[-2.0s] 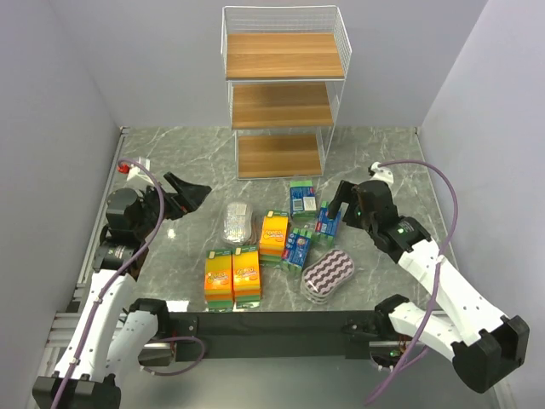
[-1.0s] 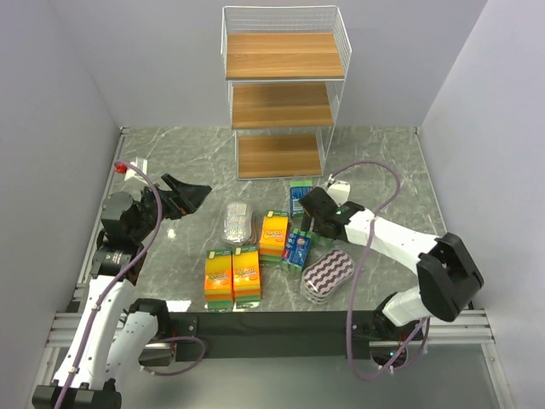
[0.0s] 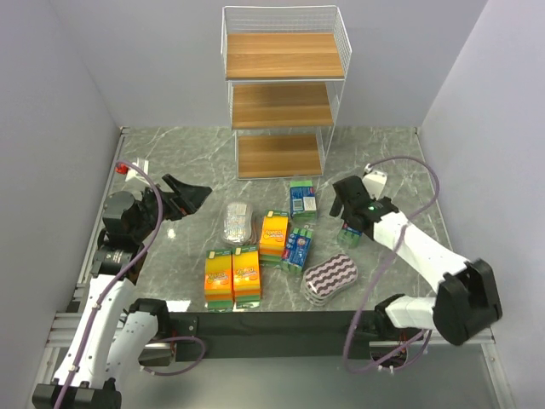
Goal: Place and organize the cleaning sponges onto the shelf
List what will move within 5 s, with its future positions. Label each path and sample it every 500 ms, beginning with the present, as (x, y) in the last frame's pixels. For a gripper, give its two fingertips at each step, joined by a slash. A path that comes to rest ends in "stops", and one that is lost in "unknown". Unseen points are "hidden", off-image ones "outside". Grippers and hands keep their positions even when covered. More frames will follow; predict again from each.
blue sponge pack with barcode: (302, 200) (302, 200) (302, 200) (303, 200) (303, 200) (304, 197) hidden (304, 177) stops
robot's right gripper: (342, 211)/(369, 221) (299, 200)/(327, 198) (287, 206)/(312, 200) (292, 201)/(317, 197) (291, 205)/(316, 203) (297, 204)/(312, 203) (294, 173)/(309, 173) (294, 174)/(318, 175) (302, 174)/(329, 177) (308, 202)/(308, 202) (301, 205)/(301, 205)

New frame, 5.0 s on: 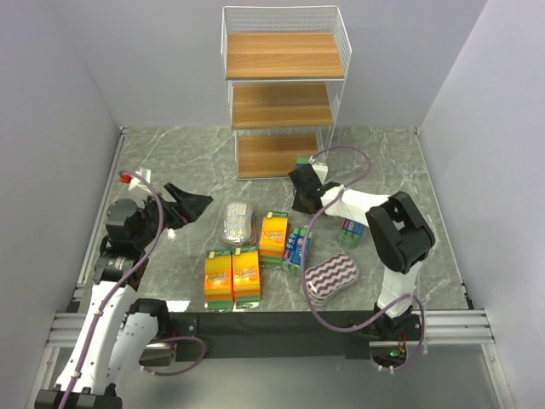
blue sponge pack with barcode: (306, 178) (310, 168) (309, 162) (309, 160) stops
robot's right gripper: (301, 206)/(301, 206) (315, 188)/(315, 188) (314, 176)/(314, 176) (310, 173)/(310, 173) (310, 181)/(310, 181) (307, 182)/(307, 182) (310, 177)/(310, 177) (311, 186)/(316, 187) (330, 196)/(353, 205) (350, 213)/(372, 225) (326, 209)/(351, 216)

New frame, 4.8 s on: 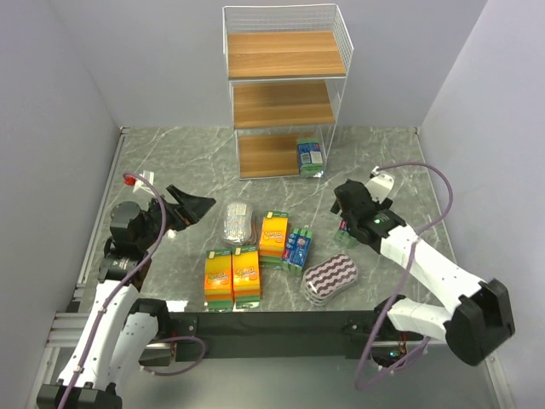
blue and green sponge pack: (296, 250) (298, 250) (299, 251) (301, 251) (302, 234) (282, 229) (278, 230) (278, 230) (285, 222) stops
orange sponge pack: (273, 238) (273, 238) (273, 238) (273, 238) (273, 238) (255, 235) stops
silver sponge pack: (238, 222) (238, 222) (238, 222) (238, 222) (238, 222) (221, 222) stops
robot's right gripper: (343, 204)/(367, 216) (293, 229)/(318, 231) (285, 241)/(308, 243) (297, 241)/(311, 244) (299, 224)/(309, 225) (280, 218)/(288, 219) (300, 195)/(320, 199) (282, 220)/(300, 218) (294, 214)/(313, 214) (311, 211)/(333, 213) (281, 226)/(304, 223)

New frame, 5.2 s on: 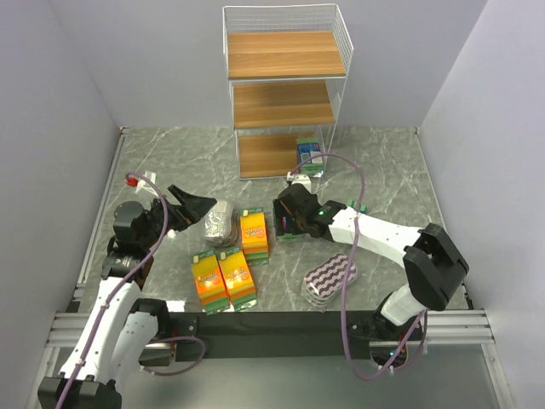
blue and green sponge pack: (289, 221) (288, 221) (290, 220) hidden hidden (289, 180) (288, 179) (289, 179) (289, 172) (287, 167) (287, 163)
robot's right gripper: (280, 227)/(303, 224) (274, 230)/(300, 225) (284, 228)/(298, 226) (274, 189)/(290, 187) (279, 185)/(294, 183) (277, 181)/(303, 180) (289, 183)/(291, 183) (287, 208)/(287, 208) (286, 188)/(286, 188) (291, 181)/(291, 181) (290, 175)/(290, 175)

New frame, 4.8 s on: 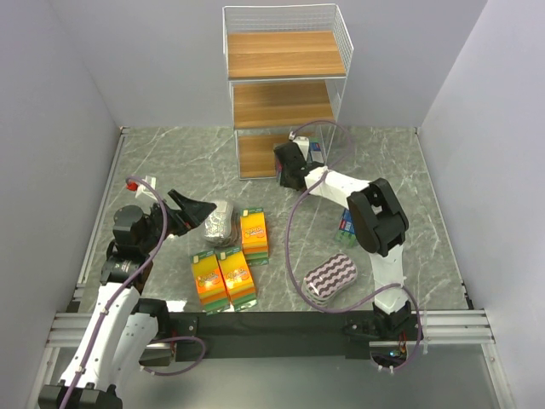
orange sponge pack: (255, 235) (255, 235) (255, 235) (255, 235) (260, 234) (270, 231) (283, 224) (292, 216) (295, 214) stops
robot's right gripper: (290, 180)/(290, 180) (290, 173)/(290, 173) (300, 184)/(301, 184) (261, 216)/(287, 211) (242, 234)/(268, 226) (251, 241)/(274, 234) (279, 226)/(303, 218) (290, 209)/(318, 207) (296, 210)/(318, 226) (297, 216)/(308, 229) (302, 216)/(302, 216)

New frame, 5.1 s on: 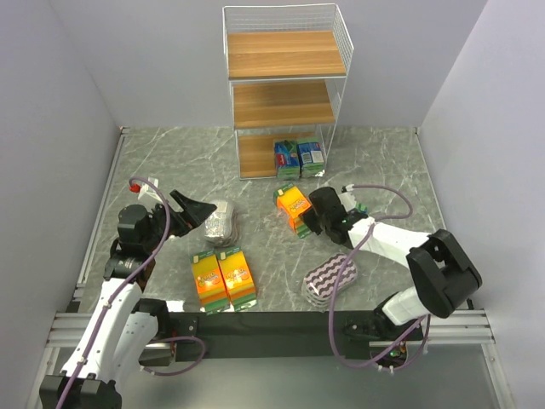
orange sponge pack: (295, 210) (304, 201) (311, 163) (307, 126) (307, 110) (308, 104) (310, 101) stops
robot's left gripper: (199, 214)/(214, 205) (199, 214)/(214, 205) (199, 215)/(214, 206) (198, 215)/(213, 206) (198, 218)/(213, 209) (198, 218)/(214, 209) (198, 219)/(214, 210) (197, 221)/(213, 212) (197, 221)/(213, 212) (192, 217)/(192, 217) (186, 257)/(186, 257)
robot's right gripper: (302, 216)/(302, 216) (309, 202)/(309, 202) (317, 167)/(317, 167) (316, 127)/(316, 127) (309, 117)/(309, 117) (312, 103)/(312, 103) (311, 100)/(311, 100) (310, 97)/(310, 97) (307, 83)/(310, 100) (303, 127)/(310, 143) (269, 193)/(286, 198)

